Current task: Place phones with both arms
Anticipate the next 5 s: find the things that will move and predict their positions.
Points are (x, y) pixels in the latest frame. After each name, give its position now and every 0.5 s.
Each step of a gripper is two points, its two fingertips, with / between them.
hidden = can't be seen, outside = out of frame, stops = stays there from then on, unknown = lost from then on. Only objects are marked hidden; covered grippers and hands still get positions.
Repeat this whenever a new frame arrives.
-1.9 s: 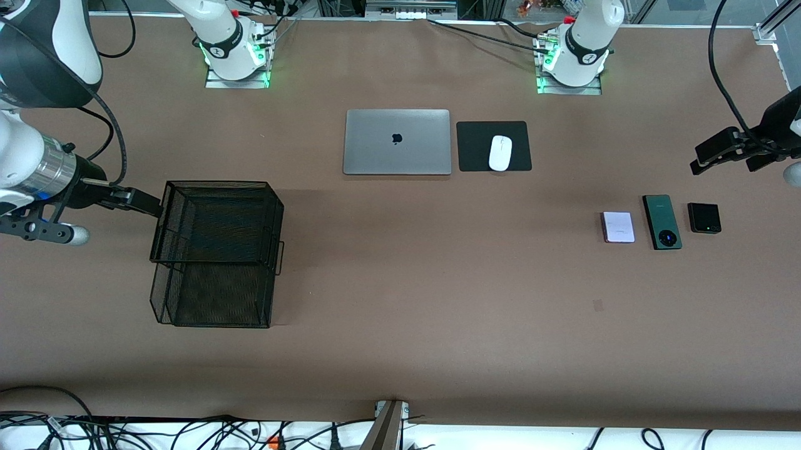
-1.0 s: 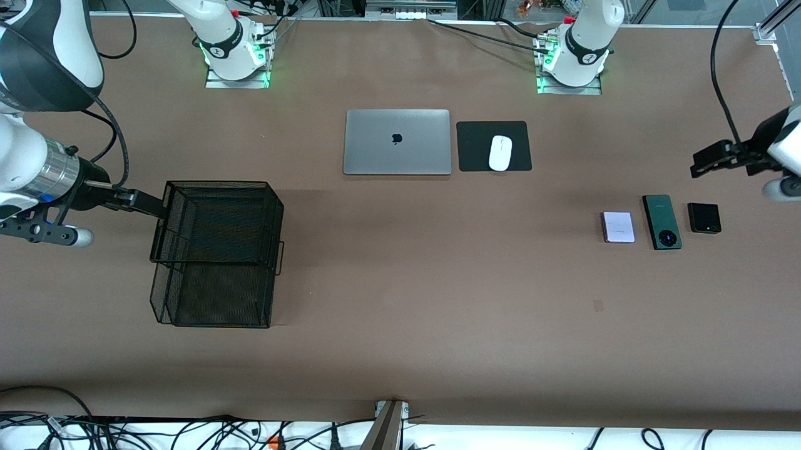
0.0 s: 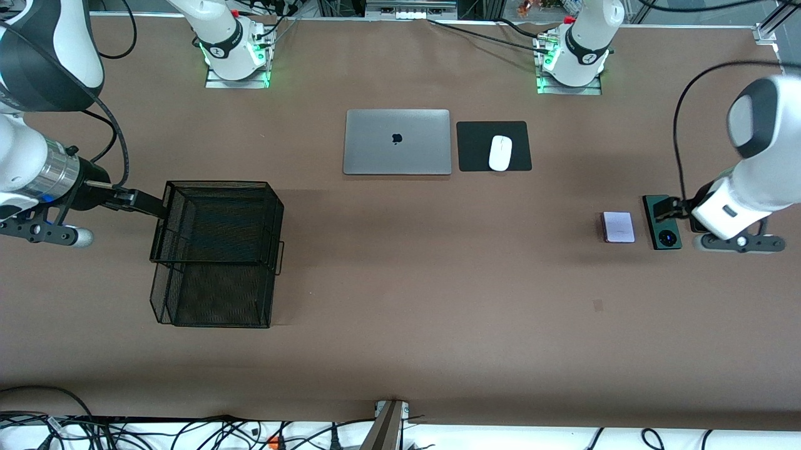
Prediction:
lavender square folded phone: (618, 226) (618, 226) (618, 226) (618, 226) (618, 226) (618, 226) (613, 240) (547, 245) (476, 239) hidden hidden
robot's left gripper: (658, 218)/(703, 220) (629, 232)/(666, 234) (607, 231)/(641, 233) (603, 228)/(636, 229) (600, 229)/(632, 231) (603, 230)/(631, 231) (596, 241)/(625, 242) (533, 248)/(562, 246) (446, 238)/(474, 232) (381, 222)/(409, 218) (367, 221)/(394, 217)

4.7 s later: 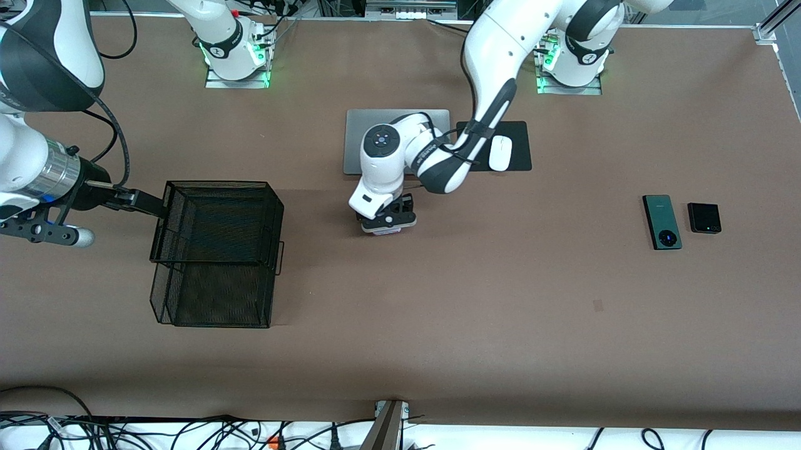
lavender square folded phone: hidden hidden (386, 220) (386, 220) (386, 220) (386, 220) (386, 220) (386, 220) (386, 220) (384, 222) (358, 227)
robot's left gripper: (369, 221)/(397, 217) (368, 223)/(395, 218) (381, 235)/(413, 228) (461, 244)/(497, 237) (550, 237)/(588, 235) (614, 236)/(652, 236) (653, 228)/(689, 227) (659, 224)/(692, 221) (649, 227)/(681, 224) stops
robot's right gripper: (122, 207)/(163, 215) (122, 208)/(163, 216) (129, 208)/(171, 214) (238, 204)/(282, 204) (344, 213)/(380, 207) (365, 223)/(397, 215) (370, 226)/(401, 218) (368, 228)/(398, 220) (368, 227)/(398, 219) (369, 227)/(397, 219) (351, 241)/(380, 238)

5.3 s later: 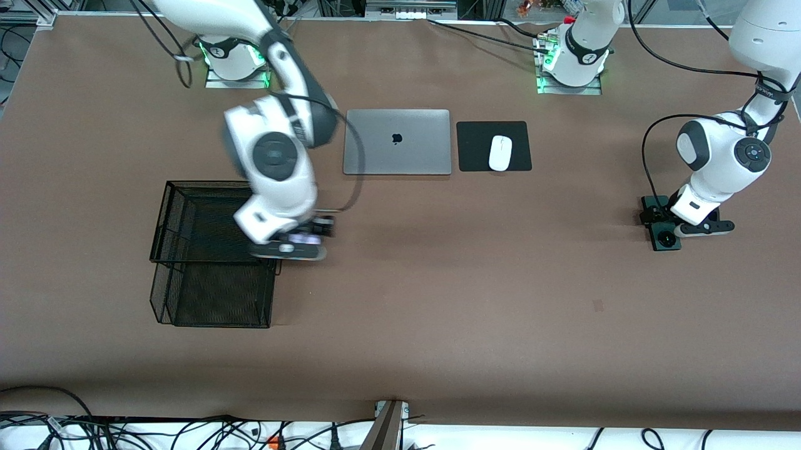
lavender square folded phone: (304, 231) (208, 235) (188, 230) stops
dark green smartphone: (662, 221) (660, 225) (658, 241) (580, 252) (508, 259) (463, 247) (417, 235) (388, 228) stops
robot's left gripper: (646, 226)/(673, 224) (646, 227)/(671, 226) (645, 242)/(672, 242) (576, 265)/(603, 264) (482, 260)/(508, 255) (399, 237)/(425, 234) (375, 228)/(400, 227) (373, 232)/(405, 230) (413, 250)/(448, 244) (498, 236)/(535, 233) (606, 227)/(645, 233)
robot's right gripper: (285, 236)/(319, 239) (188, 231)/(225, 234) (172, 229)/(206, 231) (174, 229)/(205, 231) (176, 229)/(207, 230) (177, 228)/(207, 230) (172, 232)/(208, 234) (168, 241)/(206, 240) (166, 244)/(206, 243) (258, 229)/(298, 227) (335, 225)/(371, 224)

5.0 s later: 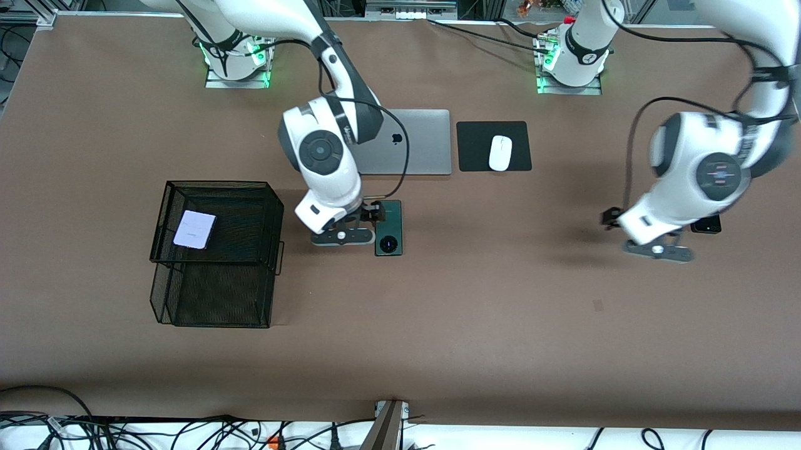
dark green smartphone: (388, 228) (388, 228) (388, 228) (388, 228) (388, 228) (387, 228) (361, 246) (311, 252) (258, 238) (235, 224) (233, 218)
black square folded phone: (705, 217) (705, 217) (705, 217) (705, 217) (705, 217) (705, 217) (705, 217) (705, 217) (699, 226) (675, 248) (618, 265)
robot's left gripper: (609, 226)/(649, 233) (669, 227)/(709, 232) (693, 219)/(732, 224) (706, 218)/(743, 220) (694, 221)/(728, 223) (688, 221)/(721, 223) (690, 219)/(723, 221) (690, 219)/(720, 221) (690, 224)/(717, 226) (671, 250)/(699, 252) (597, 270)/(624, 269)
robot's right gripper: (336, 224)/(372, 224) (368, 229)/(401, 229) (373, 228)/(405, 227) (372, 228)/(403, 224) (371, 224)/(402, 219) (374, 224)/(400, 220) (359, 243)/(387, 241) (299, 241)/(331, 243) (237, 222)/(270, 224) (219, 214)/(250, 214) (221, 207)/(251, 207)

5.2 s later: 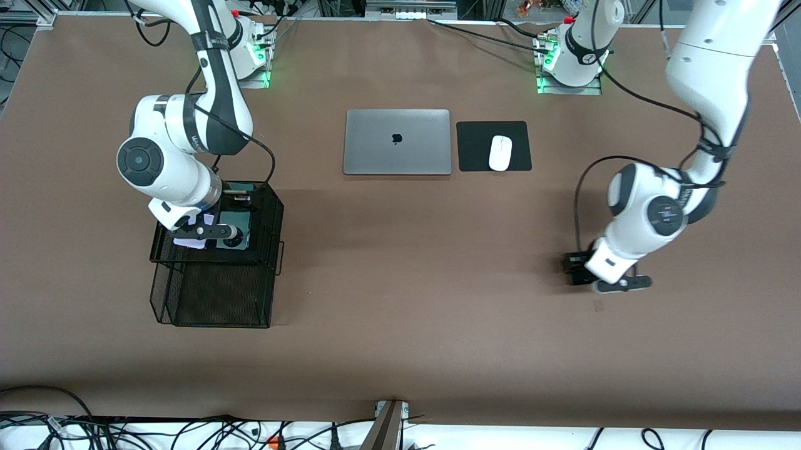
black square folded phone: (581, 269) (506, 257) (444, 243) (387, 230) stops
robot's left gripper: (567, 270)/(593, 267) (492, 258)/(518, 250) (421, 243)/(448, 240) (372, 228)/(399, 228) (371, 235)/(403, 235) (432, 258)/(469, 251) (561, 246)/(606, 242) (661, 206)/(712, 205) (680, 162)/(734, 162) (681, 139)/(735, 139) (678, 139)/(732, 139)
robot's right gripper: (223, 208)/(252, 209) (222, 214)/(252, 214) (218, 216)/(254, 216) (217, 226)/(255, 225) (216, 226)/(255, 225) (218, 225)/(259, 224) (295, 207)/(334, 206) (354, 219)/(389, 217) (370, 225)/(402, 223) stops

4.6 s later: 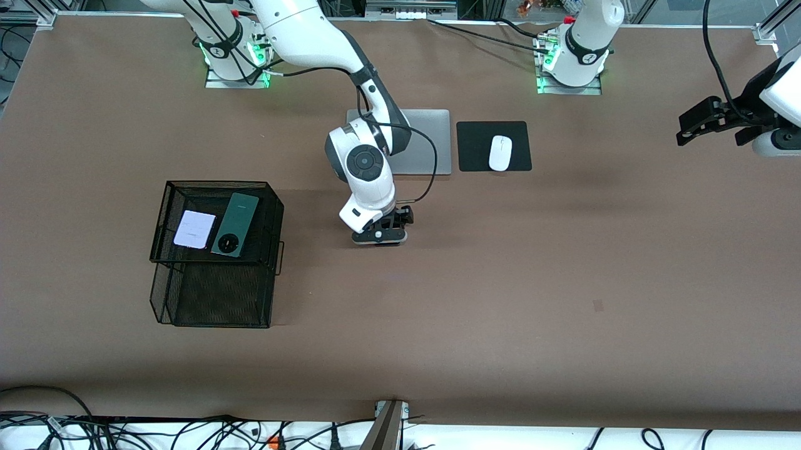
black square folded phone: (387, 230) (387, 230) (387, 230) (377, 243) (322, 267) (268, 284) (231, 295) (217, 296) stops
robot's right gripper: (370, 228)/(401, 226) (370, 229)/(401, 227) (373, 230)/(398, 227) (372, 239)/(399, 236) (314, 263)/(346, 263) (236, 293)/(269, 290) (208, 301)/(240, 297) (198, 298)/(229, 296) (199, 293)/(230, 292) (196, 298)/(233, 296) (185, 270)/(227, 267)

